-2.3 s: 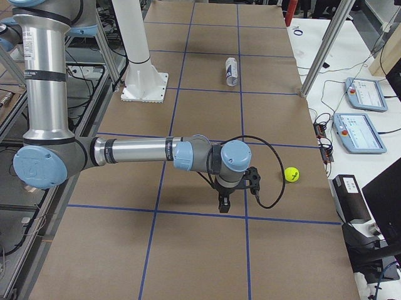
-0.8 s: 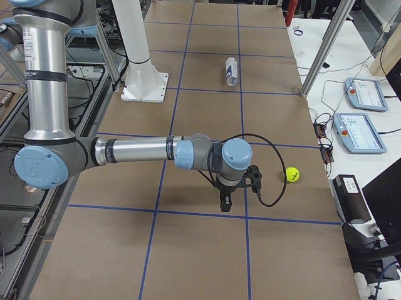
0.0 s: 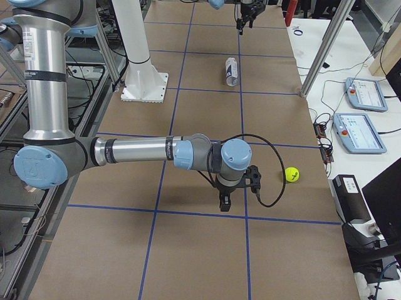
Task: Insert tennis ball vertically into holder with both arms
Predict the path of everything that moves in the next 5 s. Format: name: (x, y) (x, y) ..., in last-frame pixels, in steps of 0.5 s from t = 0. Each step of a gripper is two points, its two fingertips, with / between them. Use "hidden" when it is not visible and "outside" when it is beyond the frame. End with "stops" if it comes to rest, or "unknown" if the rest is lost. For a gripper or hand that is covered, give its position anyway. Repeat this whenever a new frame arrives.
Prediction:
robot's left gripper: (250, 29)/(240, 35) (242, 49)/(232, 57) (238, 53)/(230, 60) (236, 51)/(227, 56) (238, 48)/(226, 52) (236, 49)/(225, 54) (235, 53)/(223, 57) (235, 59)/(224, 62) (237, 69)/(226, 71) (239, 73)/(227, 75) (240, 75)/(227, 77)

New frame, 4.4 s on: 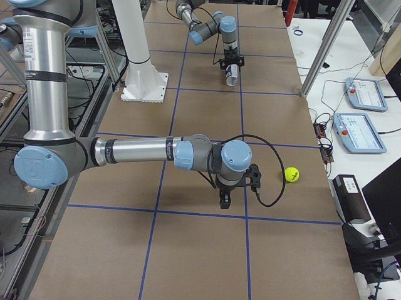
clear tennis ball can: (231, 72) (231, 72) (231, 72) (231, 72) (231, 72) (234, 68) (237, 64) (238, 64) (239, 65) (240, 66) (240, 69)
robot's left gripper: (238, 72)/(226, 74) (240, 75)/(227, 77) (239, 76)/(226, 78) (238, 78)/(224, 80) (238, 80)/(224, 81) (238, 80)/(227, 81) (242, 70)/(231, 74) (252, 56)/(241, 63) (254, 47)/(245, 52) (247, 50)/(239, 54) (247, 54)/(239, 57)

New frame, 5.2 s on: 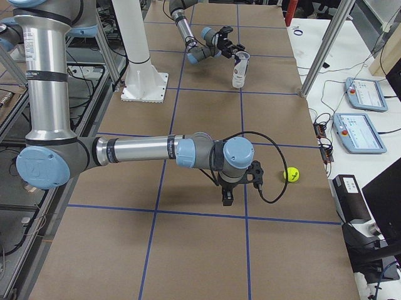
robot's left gripper: (246, 55)/(238, 59) (244, 58)/(236, 62) (245, 56)/(235, 61) (246, 52)/(235, 56) (248, 43)/(238, 48) (243, 36)/(234, 40) (236, 38)/(228, 42) (233, 50)/(227, 54) (231, 54)/(225, 58) stops
robot's right gripper: (224, 178)/(225, 200) (223, 178)/(225, 200) (223, 178)/(225, 201) (223, 178)/(225, 201) (227, 175)/(229, 197) (231, 178)/(235, 200) (229, 180)/(232, 201) (232, 170)/(233, 189) (231, 163)/(232, 181) stops

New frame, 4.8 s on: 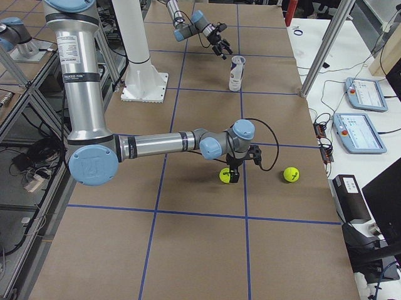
yellow tennis ball: (226, 176) (226, 176) (226, 176) (229, 169) (234, 156) (239, 142) (243, 127) (247, 113) (249, 105) (248, 102) (248, 99)
robot's left gripper: (231, 54)/(226, 59) (231, 54)/(226, 59) (231, 54)/(226, 59) (231, 54)/(225, 59) (232, 56)/(226, 61) (232, 62)/(226, 68) (230, 69)/(224, 75) (231, 71)/(225, 77) (233, 72)/(227, 79) (237, 72)/(232, 80) (238, 72)/(233, 79)
robot's right gripper: (229, 166)/(232, 182) (228, 166)/(231, 182) (226, 168)/(229, 183) (226, 169)/(229, 181) (232, 155)/(235, 166) (243, 131)/(244, 142) (249, 115)/(249, 126) (250, 104)/(250, 115) (250, 100)/(249, 111) (249, 97)/(249, 108) (249, 96)/(248, 106)

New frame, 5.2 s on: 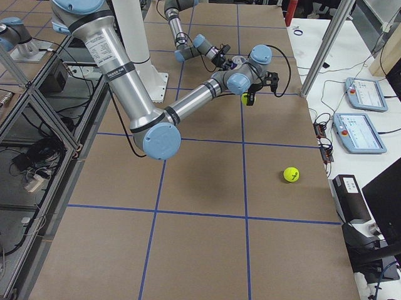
yellow tennis ball: (248, 98) (249, 88) (246, 78) (243, 68) (241, 61) (240, 56) (240, 52) (242, 52) (243, 52) (239, 70) (236, 86)
robot's right gripper: (249, 94)/(249, 105) (249, 84)/(248, 95) (247, 70)/(246, 81) (245, 63)/(243, 73) (242, 55)/(240, 66) (239, 51)/(237, 61) (241, 49)/(239, 59) (245, 50)/(243, 60) (245, 49)/(243, 59) (245, 47)/(243, 60) (245, 45)/(243, 58)

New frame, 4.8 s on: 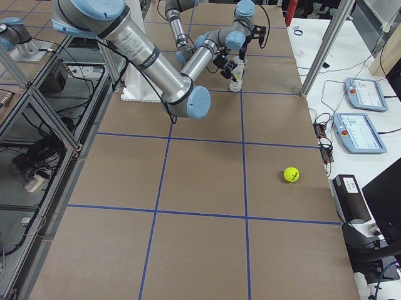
robot's right gripper: (245, 46)/(243, 59) (247, 45)/(245, 59) (261, 64)/(261, 78) (273, 104)/(278, 117) (280, 132)/(288, 145) (286, 150)/(295, 164) (289, 160)/(298, 173) (289, 161)/(298, 173) (286, 165)/(295, 177) (286, 168)/(295, 180) (287, 170)/(294, 180)

